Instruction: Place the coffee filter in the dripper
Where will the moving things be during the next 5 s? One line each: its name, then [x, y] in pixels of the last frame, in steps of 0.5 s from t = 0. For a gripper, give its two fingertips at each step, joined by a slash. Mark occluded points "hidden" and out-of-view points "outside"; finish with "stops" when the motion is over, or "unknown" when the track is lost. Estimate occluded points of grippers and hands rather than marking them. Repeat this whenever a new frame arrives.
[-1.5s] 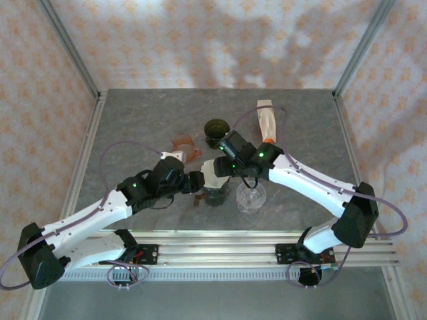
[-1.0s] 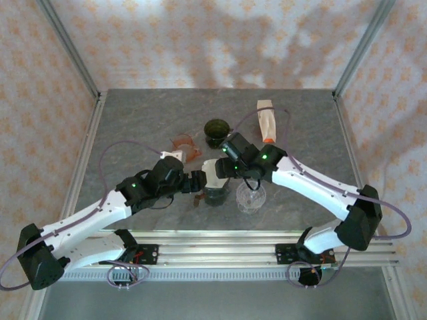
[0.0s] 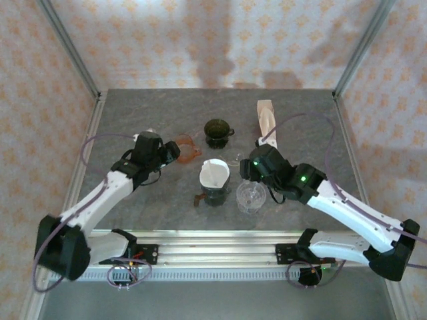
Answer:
amber glass server: [185, 149] [185, 149] [184, 149] [182, 152] [174, 165] [165, 180] [159, 195] [159, 200] stops
clear dripper: [251, 197] [251, 197] [251, 197] [251, 197] [251, 197] [251, 197] [251, 197] [251, 197] [251, 196] [253, 193] [258, 183]
robot's left gripper: [162, 156]/[175, 148] [169, 143]/[180, 136] [169, 144]/[175, 141] [170, 145]/[172, 144] [166, 152]/[166, 152] [148, 177]/[148, 177] [144, 190]/[145, 190] [142, 194]/[146, 192] [135, 189]/[153, 181] [136, 185]/[154, 176] [137, 185]/[155, 176]
robot's right gripper: [245, 164]/[262, 163] [252, 175]/[268, 175] [253, 180]/[270, 179] [254, 180]/[270, 179] [252, 181]/[268, 180] [247, 194]/[260, 191] [244, 198]/[257, 195] [240, 200]/[253, 198] [224, 213]/[233, 210] [228, 215]/[236, 212] [246, 195]/[254, 196]

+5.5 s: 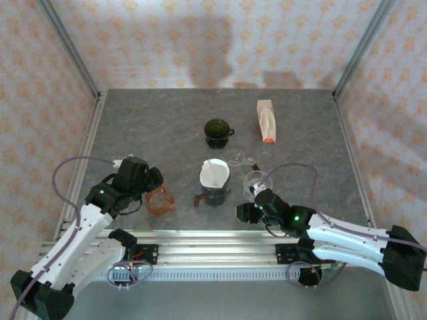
amber glass server: [159, 201] [159, 201] [159, 201] [159, 201] [159, 201] [159, 201] [159, 201] [160, 200] [170, 197] [194, 199] [218, 202]
dark carafe with wooden handle: [213, 193] [213, 193] [213, 193] [206, 184] [198, 171] [189, 158] [182, 150] stops
smoky grey dripper: [215, 179] [215, 179] [215, 179] [207, 170] [198, 157] [188, 143] [181, 135] stops
white paper coffee filter: [215, 173] [215, 173] [215, 173] [207, 165] [198, 151] [187, 137] [180, 129] stops
robot's left gripper: [139, 185]/[156, 176] [140, 185]/[158, 175] [140, 184]/[158, 175] [139, 184]/[157, 174] [138, 185]/[155, 175] [134, 191]/[151, 180] [132, 194]/[150, 182] [136, 200]/[150, 191] [154, 196]/[162, 192] [191, 193]/[198, 192] [204, 194]/[219, 192]
robot's right gripper: [238, 209]/[246, 208] [227, 211]/[234, 209] [222, 203]/[229, 203] [213, 196]/[220, 196] [201, 183]/[208, 183] [188, 168]/[195, 169] [180, 162]/[188, 163] [190, 176]/[201, 176] [227, 159]/[240, 160] [264, 174]/[279, 178] [265, 186]/[275, 189]

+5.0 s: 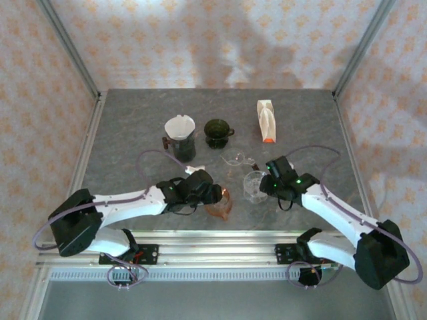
clear dripper: [257, 187] [258, 187] [241, 177] [232, 181] [223, 185] [218, 188] stops
robot's left gripper: [204, 194]/[219, 192] [176, 181]/[198, 177] [156, 186]/[178, 181] [152, 187]/[175, 182] stops
robot's right gripper: [265, 185]/[276, 189] [270, 186]/[271, 187] [253, 175]/[254, 175] [232, 183]/[233, 183] [229, 184]/[230, 184] [230, 186]/[231, 186] [226, 183]/[241, 184] [260, 134]/[271, 137] [267, 119]/[273, 121] [260, 110]/[267, 112] [259, 112]/[264, 114]

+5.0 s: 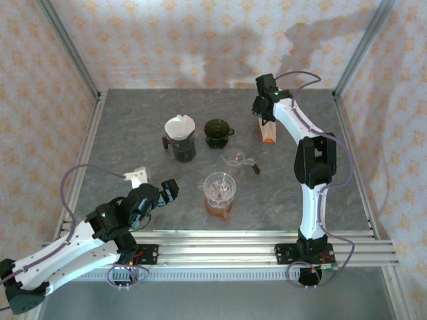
white paper coffee filter: [266, 122] [266, 122] [267, 121] [269, 125] [272, 135] [243, 176] [228, 184] [225, 183] [220, 183] [214, 182] [214, 182]
robot's left gripper: [150, 188]/[173, 182] [151, 188]/[173, 181] [150, 188]/[173, 181] [151, 189]/[173, 182] [151, 187]/[173, 181] [153, 184]/[175, 178] [159, 182]/[182, 178] [175, 184]/[197, 181] [177, 183]/[199, 181] [177, 179]/[198, 177] [178, 179]/[199, 177]
robot's right gripper: [259, 112]/[264, 114] [262, 113]/[262, 113] [263, 113]/[263, 113] [265, 111]/[265, 111] [273, 126]/[273, 126] [247, 170]/[247, 170] [233, 170]/[233, 170] [226, 170]/[226, 170] [212, 169]/[220, 167] [219, 171]/[235, 167] [216, 175]/[225, 172]

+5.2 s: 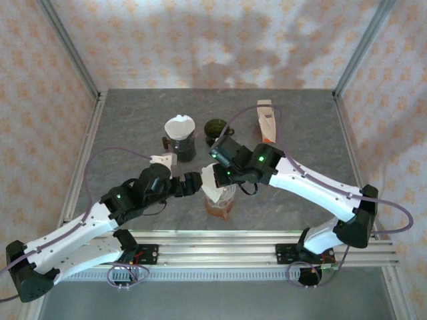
robot's left gripper: [178, 179]/[200, 177] [186, 180]/[206, 178] [188, 182]/[207, 180] [189, 183]/[205, 181] stops
robot's right gripper: [221, 175]/[221, 175] [226, 174]/[227, 174] [228, 175]/[229, 175] [229, 176]/[229, 176] [224, 176]/[233, 173] [220, 180]/[238, 173] [221, 185]/[238, 178] [221, 188]/[237, 181] [220, 189]/[237, 182] [220, 189]/[237, 182] [221, 184]/[239, 178]

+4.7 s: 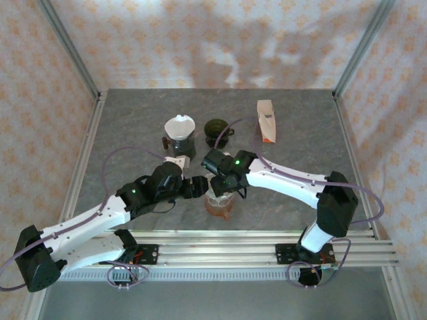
robot's left gripper: [191, 184]/[207, 183] [192, 184]/[207, 183] [192, 185]/[206, 184] [191, 185]/[206, 184] [191, 185]/[206, 184] [191, 185]/[206, 184] [191, 185]/[207, 184] [182, 177]/[201, 175] [167, 186]/[186, 182] [153, 184]/[173, 178] [146, 184]/[168, 178]
robot's right gripper: [220, 188]/[237, 182] [223, 181]/[241, 175] [233, 181]/[251, 176] [222, 184]/[239, 178] [222, 187]/[239, 181] [226, 180]/[244, 174] [249, 180]/[268, 177] [247, 200]/[263, 197] [238, 211]/[247, 208] [232, 212]/[240, 209] [232, 209]/[238, 207]

